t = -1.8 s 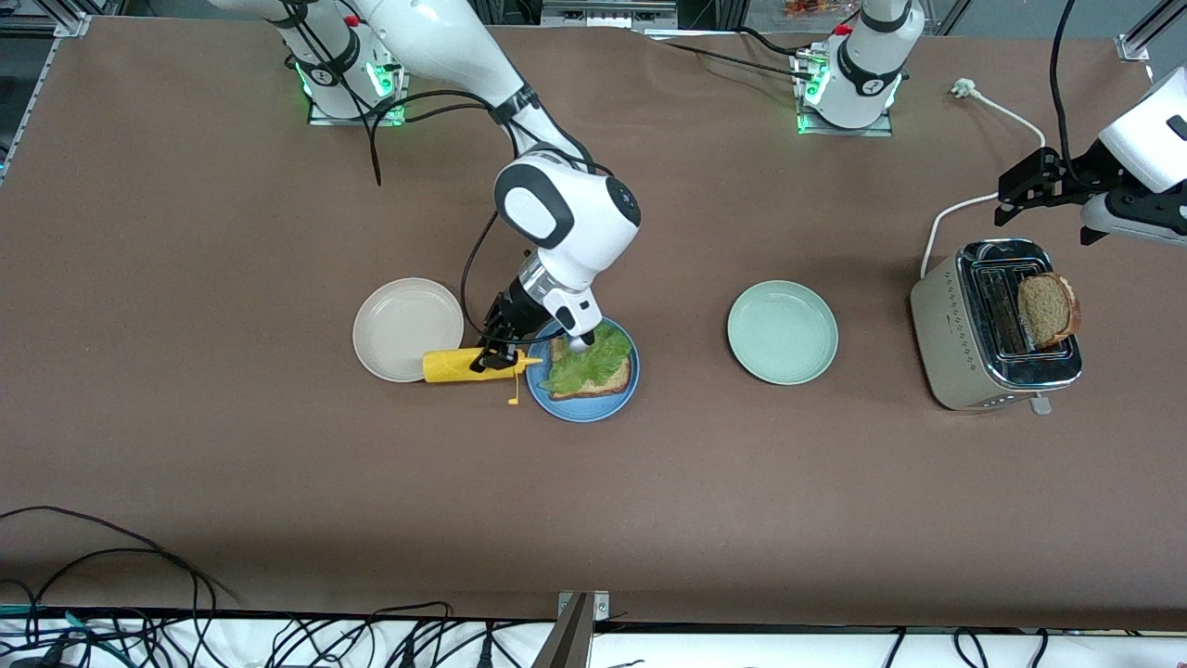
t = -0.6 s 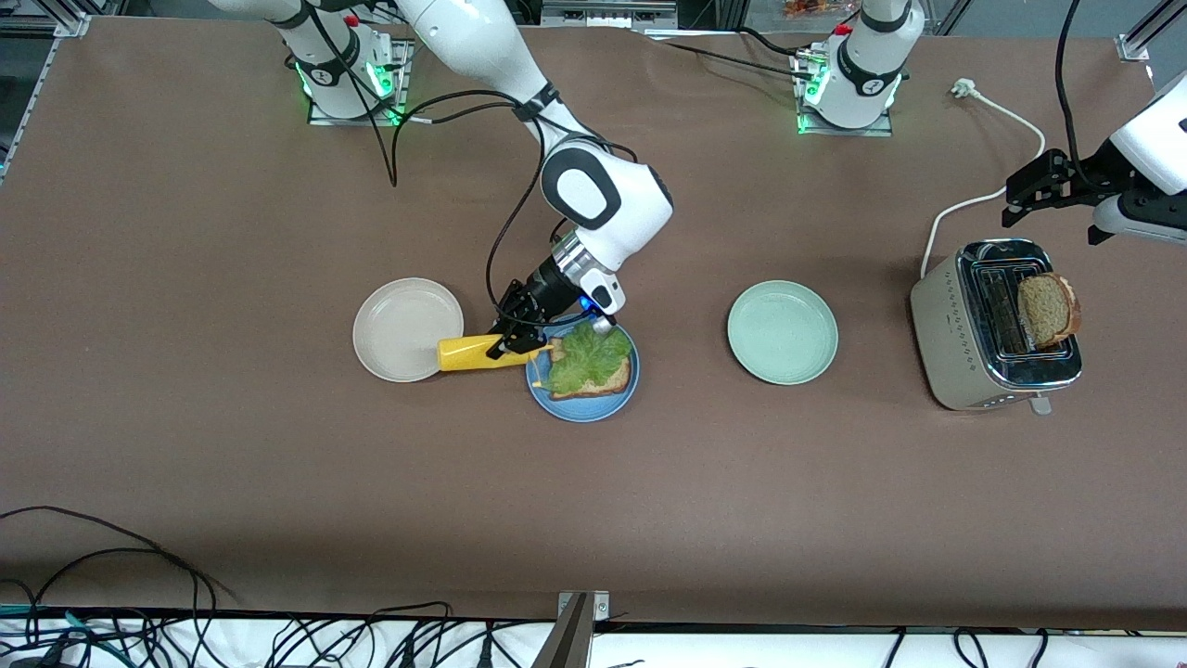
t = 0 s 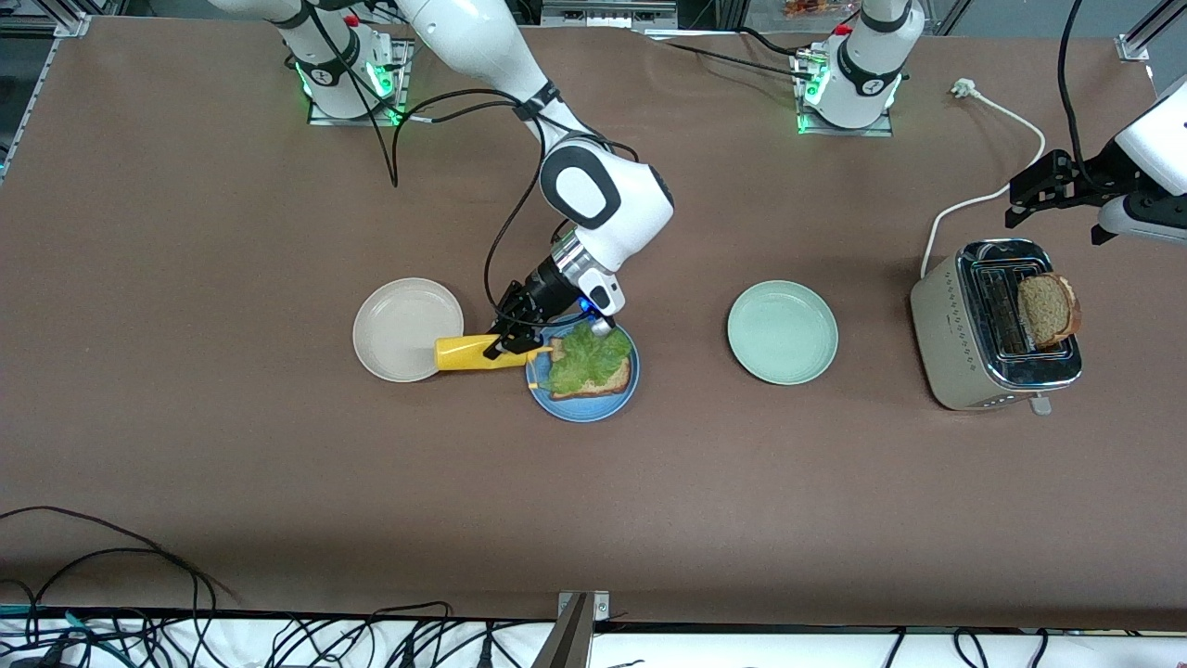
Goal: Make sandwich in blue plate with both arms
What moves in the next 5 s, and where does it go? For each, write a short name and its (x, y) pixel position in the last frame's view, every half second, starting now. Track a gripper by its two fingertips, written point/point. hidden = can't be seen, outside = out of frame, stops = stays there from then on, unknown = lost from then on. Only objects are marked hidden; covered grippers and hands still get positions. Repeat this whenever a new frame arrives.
yellow mustard bottle: (484, 353) (441, 361) (376, 370) (367, 383) (353, 372) (326, 347) (313, 333) (317, 326) (317, 319) stops
robot's left gripper: (1011, 220)/(1091, 236) (1012, 220)/(1091, 236) (1012, 221)/(1092, 236) (1013, 221)/(1092, 236) (1012, 222)/(1091, 236) (1012, 223)/(1092, 237) (1016, 237)/(1095, 249) (1028, 276)/(1100, 281) (1040, 301)/(1102, 302) (1042, 312)/(1100, 311) (1040, 314)/(1082, 312)
robot's right gripper: (487, 357)/(484, 345) (440, 365)/(445, 352) (387, 376)/(395, 365) (358, 385)/(364, 373) (335, 378)/(337, 368) (317, 351)/(317, 341) (308, 332)/(308, 323) (314, 328)/(313, 319) (318, 328)/(317, 307) (305, 341)/(303, 291) (273, 314)/(271, 267)

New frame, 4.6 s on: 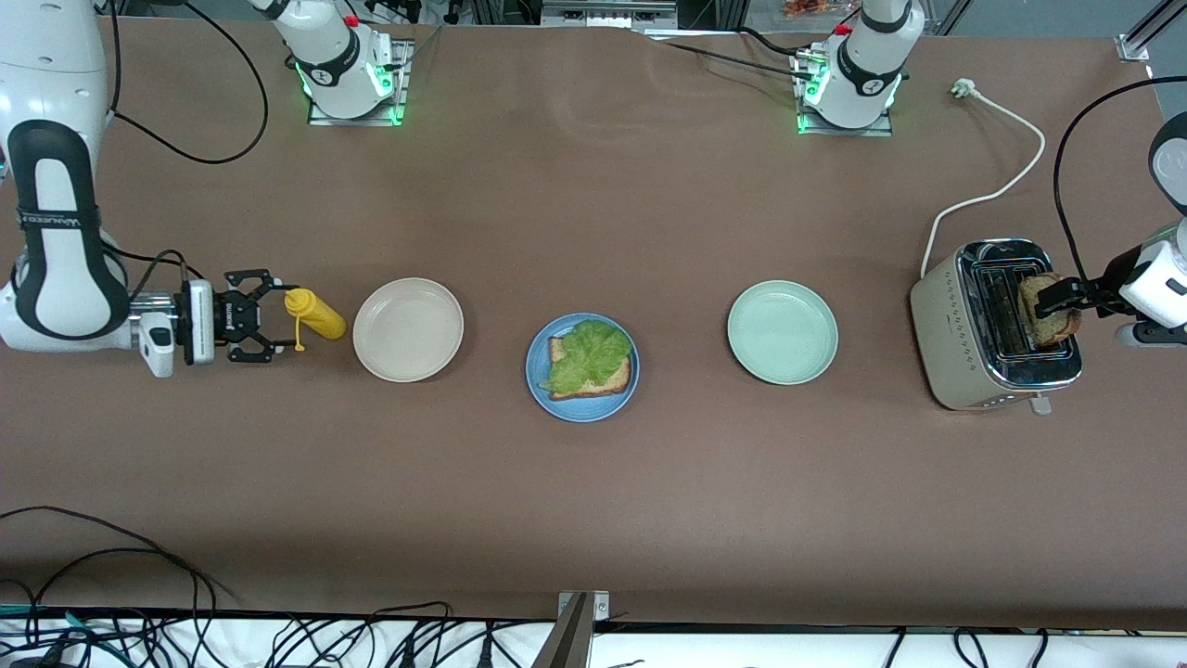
toasted bread slice: (1048, 310) (1053, 311) (1058, 311) (1046, 310) (1005, 306) (952, 300) (803, 281) (715, 299) (629, 319) (600, 339) (577, 358)
robot's left gripper: (1039, 312)/(1096, 312) (1043, 314)/(1076, 313) (1059, 318)/(1068, 317) (1104, 317)/(1110, 317) (1097, 306)/(1104, 306) (968, 292)/(975, 294) (824, 277)/(829, 280) (726, 283)/(731, 286) (644, 319)/(648, 321) (599, 341)/(603, 342) (592, 362)/(596, 363)
robot's right gripper: (298, 339)/(297, 289) (270, 306)/(268, 261) (244, 293)/(252, 262) (224, 284)/(262, 269) (197, 281)/(256, 275) (197, 290)/(254, 288) (167, 245)/(227, 244) (93, 235)/(164, 227) (115, 234)/(180, 238) (103, 239)/(170, 244) (106, 242)/(173, 247)

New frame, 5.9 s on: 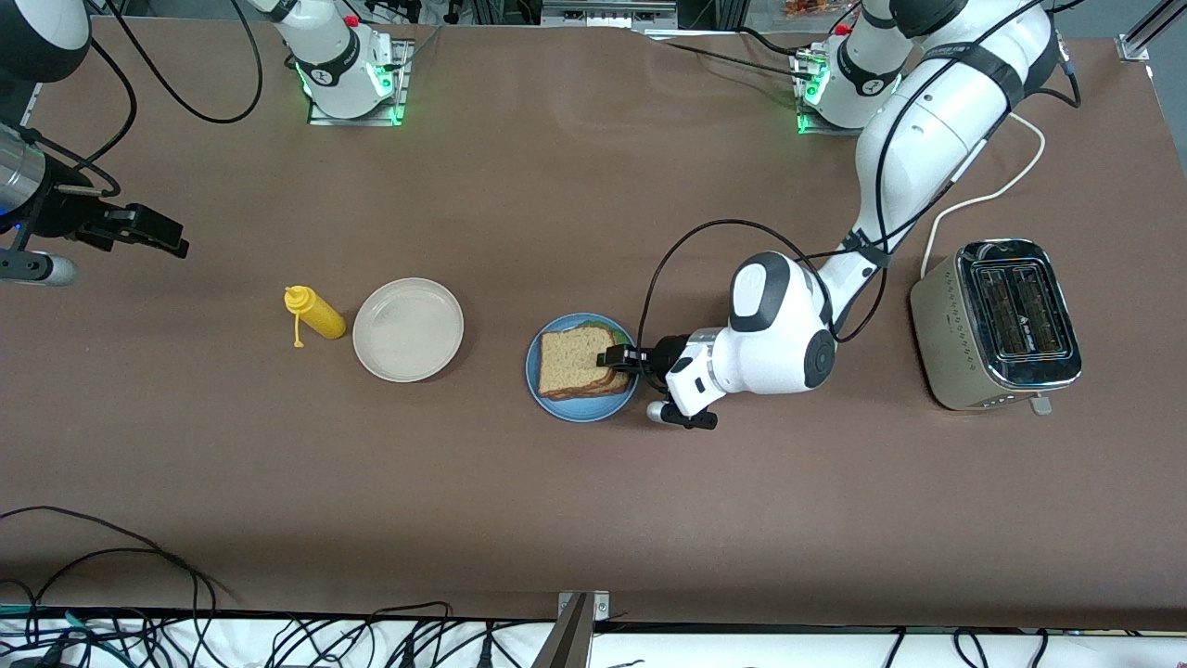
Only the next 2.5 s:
robot's left gripper: (597, 359)/(616, 364) (626, 354)/(654, 362) (696, 344)/(744, 359) (819, 312)/(882, 328) (929, 283)/(1004, 297) (986, 243)/(1064, 259)

